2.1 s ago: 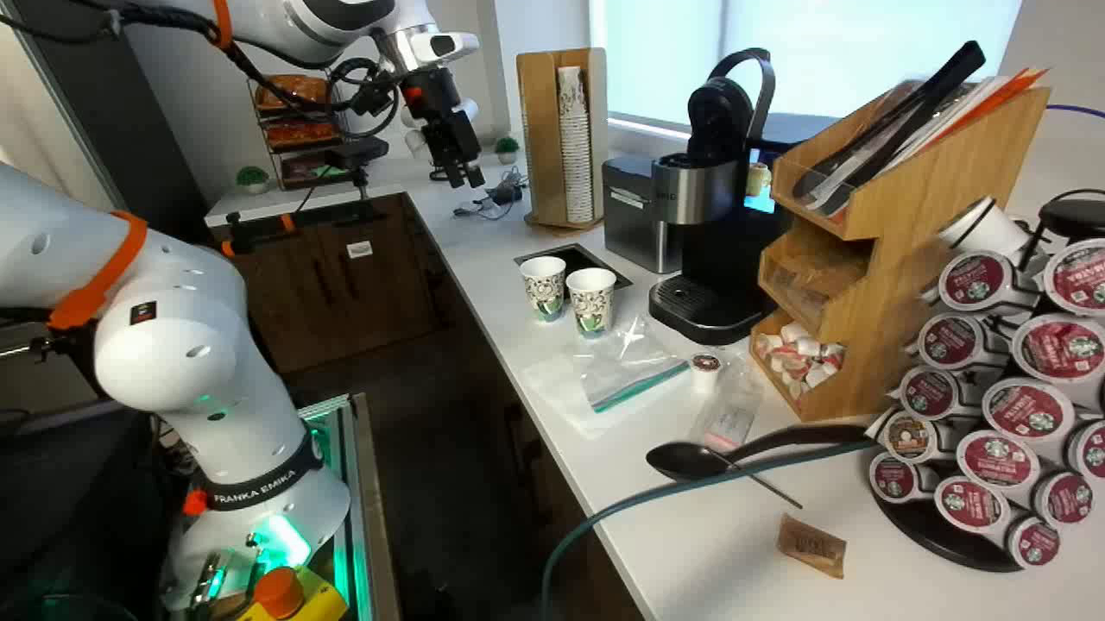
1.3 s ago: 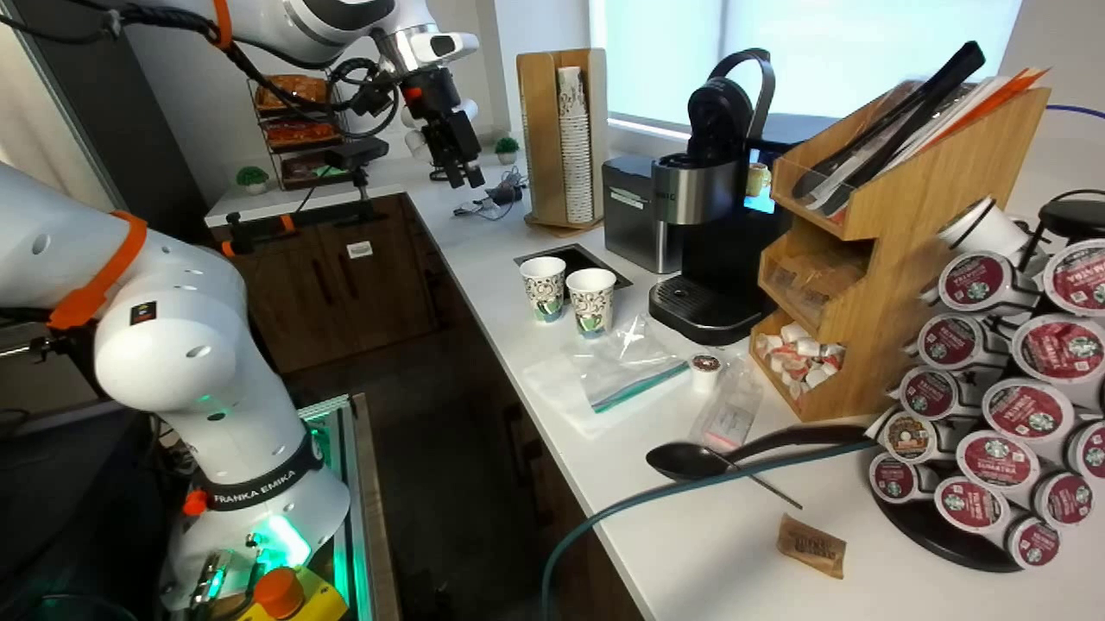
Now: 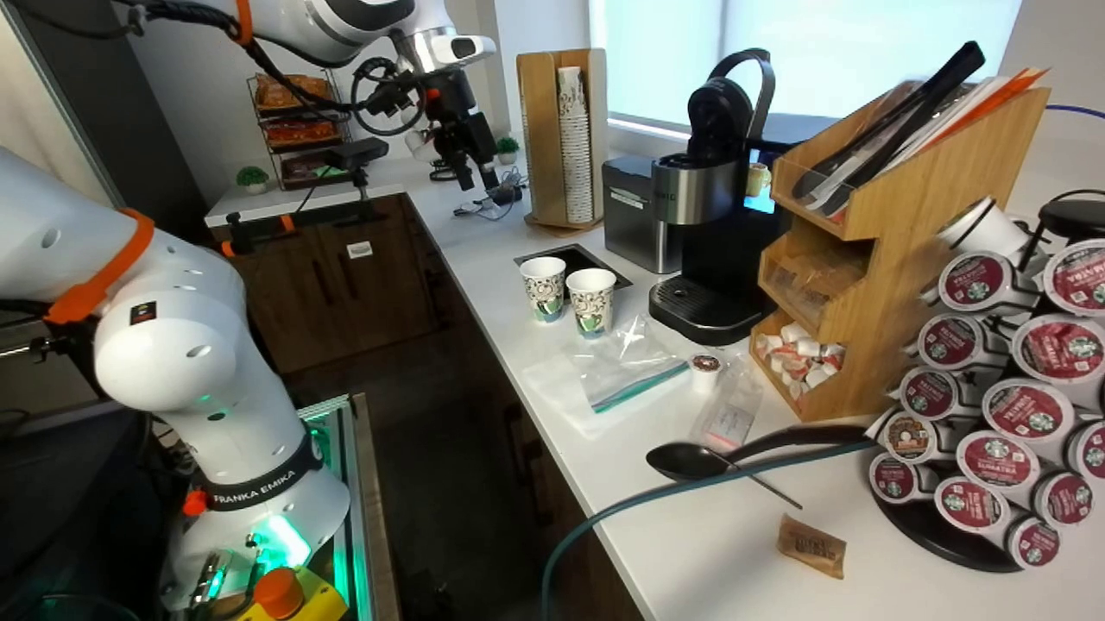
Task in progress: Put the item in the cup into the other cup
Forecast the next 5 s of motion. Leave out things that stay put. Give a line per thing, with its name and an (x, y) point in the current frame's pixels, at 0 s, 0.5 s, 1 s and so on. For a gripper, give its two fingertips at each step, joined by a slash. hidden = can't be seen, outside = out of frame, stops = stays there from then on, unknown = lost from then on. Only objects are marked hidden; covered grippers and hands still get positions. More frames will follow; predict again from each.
patterned paper cup: (544, 288) (544, 288) (544, 288) (544, 288) (544, 288) (544, 288) (544, 288) (545, 285) (544, 266) (549, 243) (546, 224)
gripper: (494, 188)/(471, 190) (522, 193)/(489, 192) (523, 201)/(490, 200) (528, 227)/(495, 223) (541, 251)/(506, 247) (540, 278)/(503, 273) (543, 273)/(514, 276) (534, 270)/(528, 271) (528, 243)/(527, 244) (528, 224)/(526, 224) (550, 204)/(549, 204)

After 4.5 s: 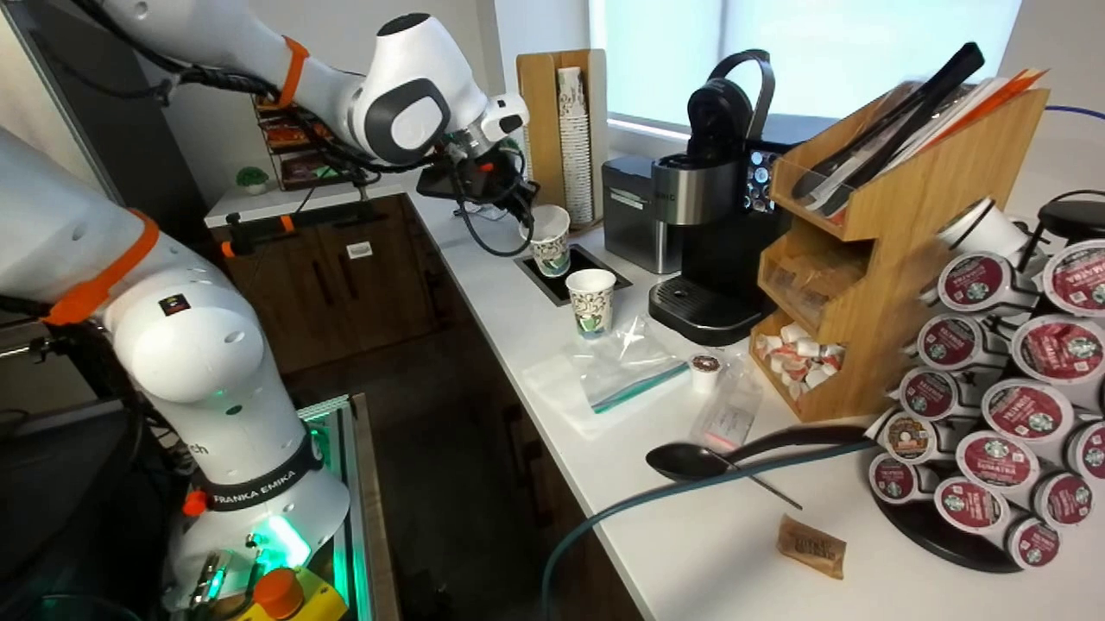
patterned paper cup: (549, 242) (546, 223) (544, 207) (547, 211) (545, 216) (544, 217) hidden hidden hidden hidden (556, 205)
gripper: (530, 224)/(528, 224) (549, 203)/(547, 202) (522, 201)/(520, 201) (527, 203)/(525, 202) (513, 212)/(511, 211) (515, 213)/(513, 212) (524, 183)/(522, 182) (537, 171)/(534, 170) (542, 174)/(540, 173) (545, 191)/(543, 189) (556, 202)/(555, 201)

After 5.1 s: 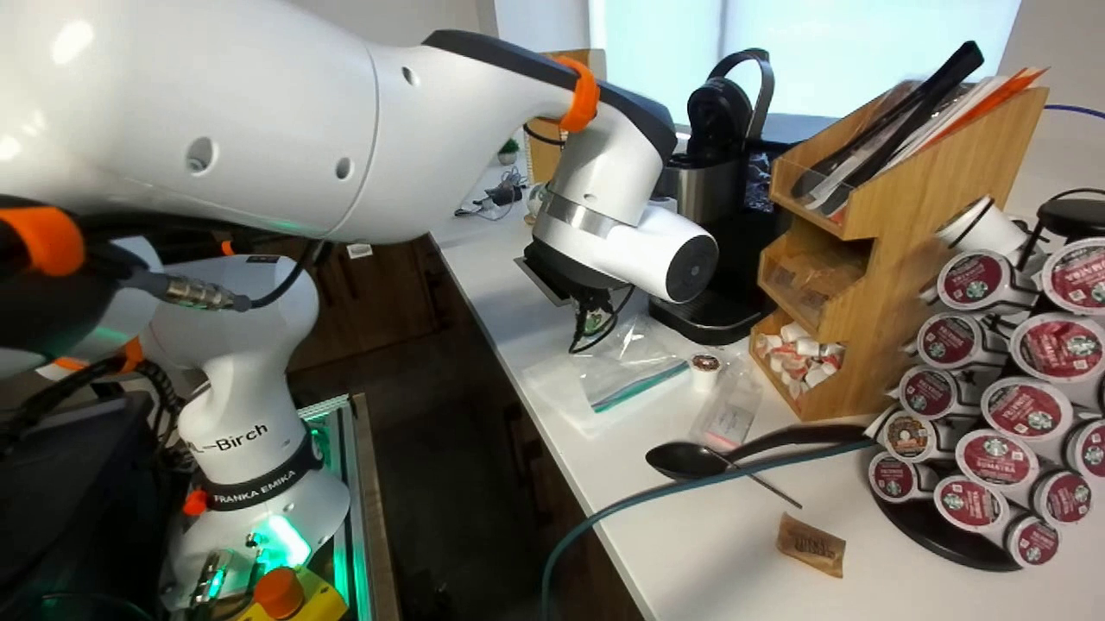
patterned paper cup: (556, 205) (567, 200) (554, 194) (538, 188) (523, 181) hidden (528, 221) (550, 256) (574, 298) (599, 339) (625, 362)
gripper: (556, 203)/(555, 201) (556, 200)/(555, 199) (562, 197)/(560, 195) (564, 189)/(563, 187) (531, 177)/(529, 176) (491, 201)/(489, 199) (495, 213)/(493, 212) (529, 221)/(527, 220) (555, 236)/(552, 236) (576, 313)/(573, 312) (600, 341)/(598, 339)

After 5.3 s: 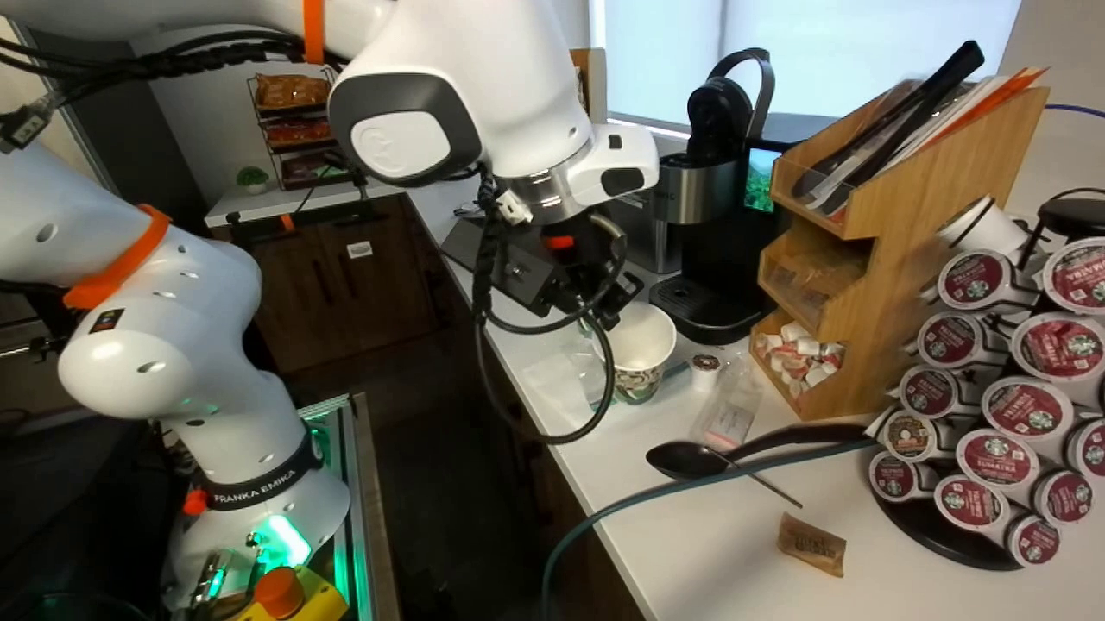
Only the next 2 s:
patterned paper cup: (634, 352) (661, 358) (665, 368) (668, 378) (670, 386)
gripper: (610, 327)/(608, 326) (640, 329)/(638, 328) (654, 342)/(651, 341) (666, 349)/(647, 340) (677, 309)/(629, 292)

